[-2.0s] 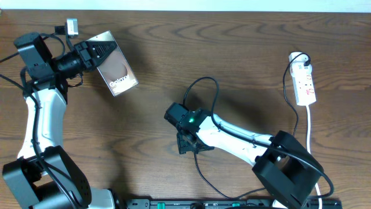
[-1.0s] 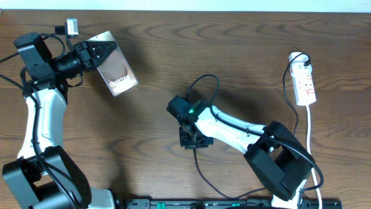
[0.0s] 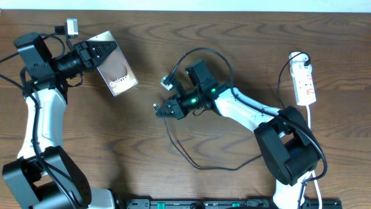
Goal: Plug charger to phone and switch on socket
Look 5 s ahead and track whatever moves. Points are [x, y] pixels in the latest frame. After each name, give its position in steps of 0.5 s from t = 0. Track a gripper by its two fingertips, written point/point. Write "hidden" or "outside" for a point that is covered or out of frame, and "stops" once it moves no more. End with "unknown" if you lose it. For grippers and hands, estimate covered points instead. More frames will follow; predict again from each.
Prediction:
Galaxy smartphone: [113, 64] [115, 59] [127, 56] [133, 56] [139, 56] [139, 56] [139, 57] [142, 57] [143, 56] [142, 51] [139, 46]
black charger cable: [243, 165] [239, 157] [238, 154] [237, 154] [237, 153] [237, 152] [237, 152] [237, 152] [237, 152] [237, 149] [237, 147]
robot's left gripper: [114, 44]/[115, 44] [115, 40]/[116, 39] [131, 36]/[131, 36] [138, 35]/[138, 35] [144, 36]/[144, 36] [145, 37]/[145, 37] [145, 38]/[146, 38] [148, 38]/[148, 38] [152, 39]/[152, 39] [148, 30]/[149, 30] [145, 28]/[146, 28]
robot's right gripper: [158, 115]/[158, 115] [156, 101]/[156, 101] [153, 101]/[153, 101] [152, 100]/[152, 100] [154, 98]/[154, 98] [154, 97]/[154, 97] [155, 96]/[155, 96] [155, 97]/[155, 97] [156, 97]/[156, 97] [154, 89]/[154, 89] [157, 83]/[157, 83]

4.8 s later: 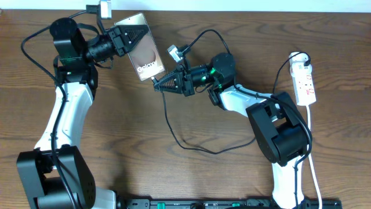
Galaxy smartphone: [140, 47] [138, 45] [132, 37] [126, 34] [126, 32] [125, 32] [126, 33] [128, 36] [120, 31] [123, 32] [124, 34]
black charger cable: [237, 147] [237, 147] [234, 144] [231, 140] [229, 138] stops
robot's left gripper: [146, 28]/[147, 28] [143, 25]/[144, 25] [135, 17]/[136, 17] [125, 14]/[125, 14] [120, 11]/[121, 11] [123, 11]/[123, 11] [125, 13]/[125, 13] [128, 15]/[129, 15] [117, 11]/[117, 11] [121, 15]/[121, 14] [123, 15]/[123, 14]
robot's right gripper: [156, 86]/[156, 86] [157, 81]/[157, 81] [157, 76]/[157, 76] [154, 63]/[154, 63] [153, 63]/[153, 63] [149, 67]/[149, 67] stops

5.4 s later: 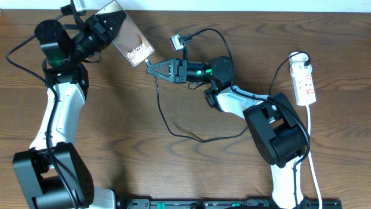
Galaxy smartphone: [125, 34] [126, 35] [128, 37] [133, 38] [137, 41] [136, 43] [134, 43] [140, 47] [140, 45] stops
black charger cable: [228, 138] [228, 138] [228, 138] [229, 138] [229, 138] [231, 141] [233, 144] stops
robot's left gripper: [124, 14]/[125, 14] [127, 16]/[127, 16] [130, 17]/[130, 17] [136, 18]/[136, 18] [142, 23]/[142, 23] [140, 19]/[140, 19] [140, 26]/[140, 26] [147, 28]/[147, 29] [143, 24]/[144, 24] stops
robot's right gripper: [149, 69]/[149, 69] [149, 72]/[149, 72] [149, 75]/[149, 75] [151, 76]/[151, 76] [158, 74]/[158, 74] [157, 85]/[157, 85] [157, 91]/[157, 91] [156, 87]/[156, 87] stops

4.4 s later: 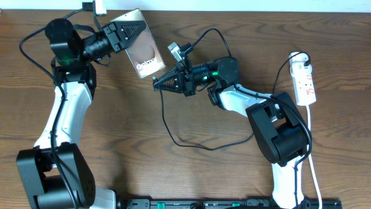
Galaxy smartphone: [139, 44] [139, 44] [139, 44] [139, 44] [140, 45] [139, 45] [138, 44] [137, 45] [138, 48] [128, 51] [121, 70]
black charger cable: [233, 144] [233, 144] [233, 144] [233, 143] [233, 143] [233, 143] [233, 143] [232, 143] [232, 143] [228, 141] [224, 144]
robot's left gripper: [143, 24]/[144, 24] [143, 24]/[144, 24] [143, 24]/[144, 24] [143, 24]/[143, 24] [144, 25]/[144, 25] [144, 26]/[145, 26] [143, 25]/[143, 25] [143, 26]/[143, 26] [144, 28]/[144, 28] [130, 29]/[130, 30] [123, 55]/[124, 55]
robot's right gripper: [155, 86]/[155, 86] [155, 85]/[155, 85] [154, 83]/[154, 83] [154, 83]/[154, 83] [154, 84]/[154, 84] [154, 84]/[154, 84] [153, 82]/[153, 82] [152, 82]/[152, 82] [151, 78]/[151, 77] [153, 74]/[151, 69] [158, 69]/[160, 68]

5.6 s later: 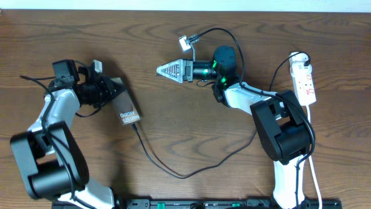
Galaxy smartphone: [123, 102] [126, 107] [127, 110] [128, 111] [129, 112] [129, 113] [129, 113] stops
black charger cable: [225, 160] [227, 162] [227, 162] [228, 163] [229, 164] [230, 165] [231, 167] [232, 167] stops
robot's left gripper: [123, 87]/[123, 87] [127, 97]/[127, 96] [126, 97]/[127, 97] [128, 99]/[129, 99] [128, 100]/[131, 97] [127, 102]/[131, 98] [124, 105]/[129, 99] [121, 108]/[127, 102] [118, 111]/[125, 105] [116, 114]/[123, 108] [116, 116]/[123, 110]

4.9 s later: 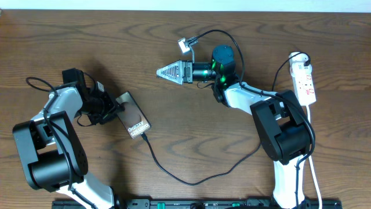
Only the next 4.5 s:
robot's left gripper: [116, 116]/[123, 110] [110, 117]/[127, 103] [97, 78]/[116, 68] [96, 81]/[117, 73] [99, 83]/[118, 73] stops
robot's right gripper: [158, 73]/[161, 72] [158, 73]/[161, 72] [159, 72]/[160, 68] [210, 26]/[224, 37] [318, 29]/[343, 40] [323, 58]/[349, 67] [294, 73]/[313, 76] [292, 71]/[310, 75] stops

